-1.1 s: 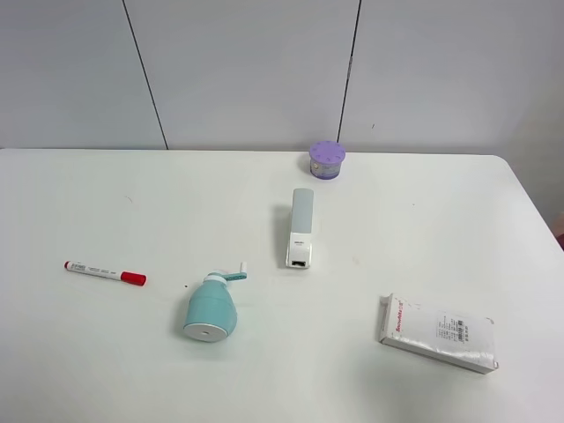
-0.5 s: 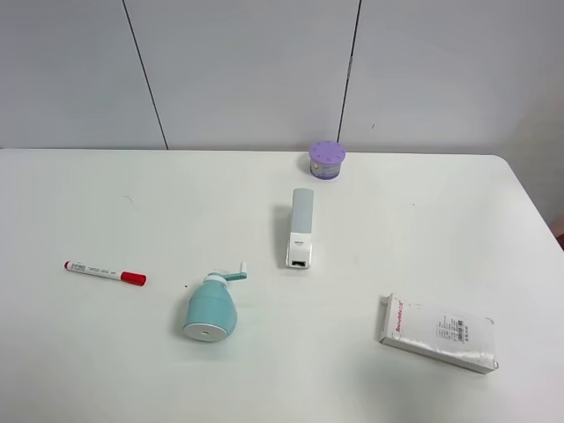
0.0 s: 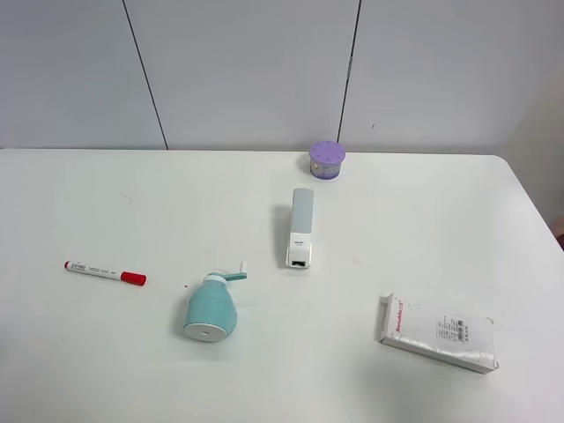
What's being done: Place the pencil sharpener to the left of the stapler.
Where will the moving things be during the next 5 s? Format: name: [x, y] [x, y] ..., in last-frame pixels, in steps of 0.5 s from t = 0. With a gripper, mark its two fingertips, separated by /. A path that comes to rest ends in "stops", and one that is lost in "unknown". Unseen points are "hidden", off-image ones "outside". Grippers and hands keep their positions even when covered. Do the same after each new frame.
teal pencil sharpener: [211, 308] [211, 308] [211, 308] [211, 308] [211, 308] [211, 308] [211, 308] [211, 308] [211, 308] [211, 306] [214, 238]
black robot gripper: outside [2, 206]/[28, 202] [54, 235]/[96, 233] [105, 265]/[163, 263] [157, 295]/[231, 293] [163, 298]/[235, 298] [170, 303]/[240, 306] [178, 313]/[245, 316] [182, 315]/[243, 319] [185, 312]/[236, 318] [188, 244]/[239, 249]

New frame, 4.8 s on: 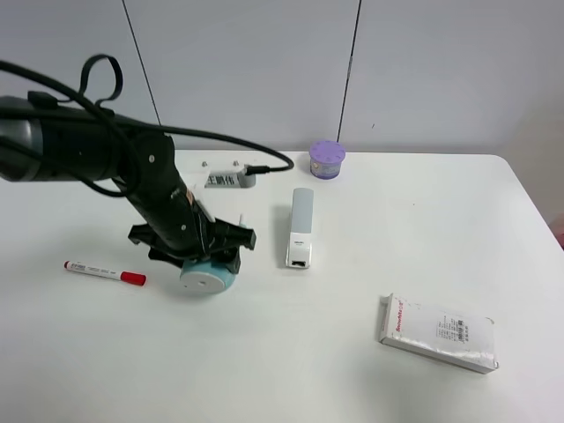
teal pencil sharpener: [210, 262] [220, 206] [230, 212] [234, 221] [237, 227] stops
black robot gripper: [183, 267]/[236, 272] [195, 212]/[244, 217] [206, 219]/[252, 224] [211, 229]/[255, 234] [215, 234]/[258, 238] [217, 233]/[260, 237] [213, 233]/[267, 241] [173, 179]/[237, 187] [38, 120]/[73, 128] outside outside

